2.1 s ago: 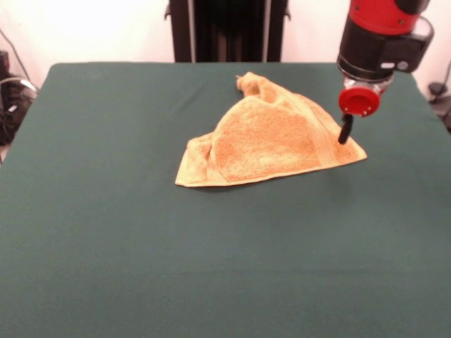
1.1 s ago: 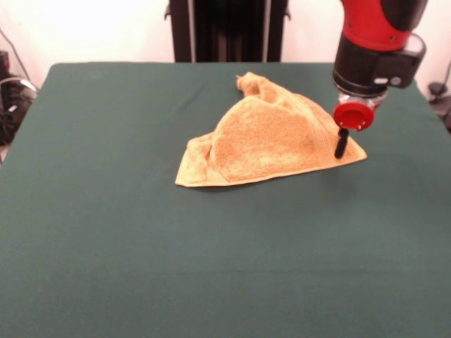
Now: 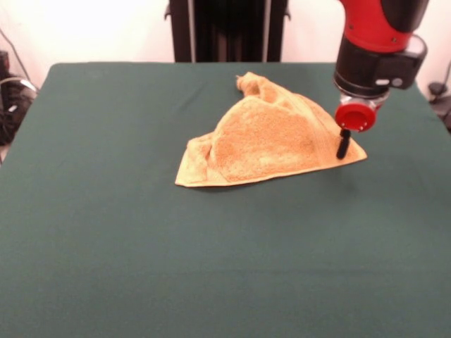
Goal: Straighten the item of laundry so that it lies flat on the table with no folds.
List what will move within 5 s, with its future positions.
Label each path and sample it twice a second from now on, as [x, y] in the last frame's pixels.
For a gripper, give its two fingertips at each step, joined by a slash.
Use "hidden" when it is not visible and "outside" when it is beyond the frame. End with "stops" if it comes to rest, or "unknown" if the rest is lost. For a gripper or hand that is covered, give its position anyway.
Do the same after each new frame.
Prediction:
gripper: [337, 155]/[340, 139] [339, 155]/[342, 139] [343, 152]/[345, 136] [338, 144]/[341, 129] [335, 145]/[338, 130] [340, 152]/[343, 137] [340, 154]/[343, 139] stops

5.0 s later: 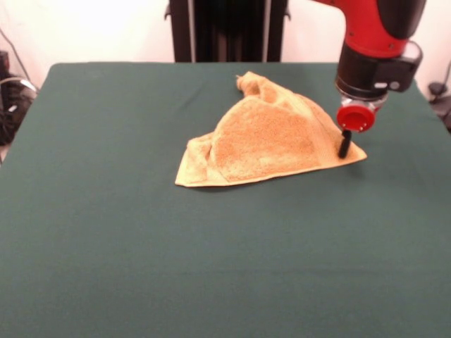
orange towel: [268, 139] [268, 139] [268, 139] [268, 139] [268, 138] [263, 137] [260, 137] [259, 136] [259, 133] [263, 135] [266, 143]
gripper: [338, 155]/[341, 140] [337, 155]/[340, 140] [337, 155]/[340, 140] [337, 155]/[340, 140] [338, 149]/[339, 146] [331, 149]/[331, 149] [329, 151]/[329, 151] [332, 152]/[332, 152] [335, 133]/[335, 133] [339, 132]/[339, 132] [338, 157]/[338, 157]

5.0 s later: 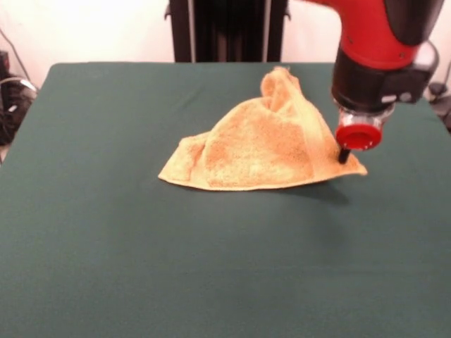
orange towel: [266, 143] [263, 143] [264, 145] [266, 148] [268, 155] [277, 168] [280, 176] [285, 182] [296, 186] [302, 189] [304, 190]
gripper: [336, 164]/[336, 164] [327, 186]/[327, 186] [328, 191]/[328, 191] [333, 186]/[333, 186] [341, 191]/[341, 191] [354, 214]/[354, 214] [353, 237]/[353, 237] [359, 239]/[359, 239] [382, 243]/[382, 243] [393, 246]/[393, 246] [390, 247]/[390, 247]

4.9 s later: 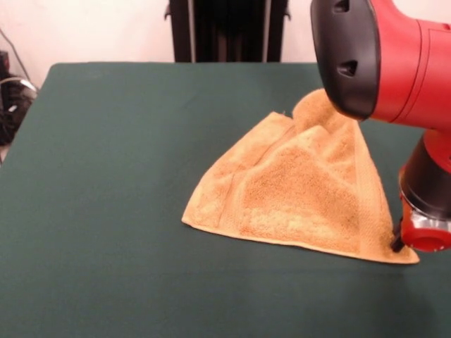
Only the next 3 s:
gripper: [392, 247]/[392, 247] [386, 249]/[386, 249] [385, 253]/[385, 253] [381, 256]/[381, 256] [380, 259]/[381, 252] [380, 270]/[380, 242] [381, 270]/[382, 242]

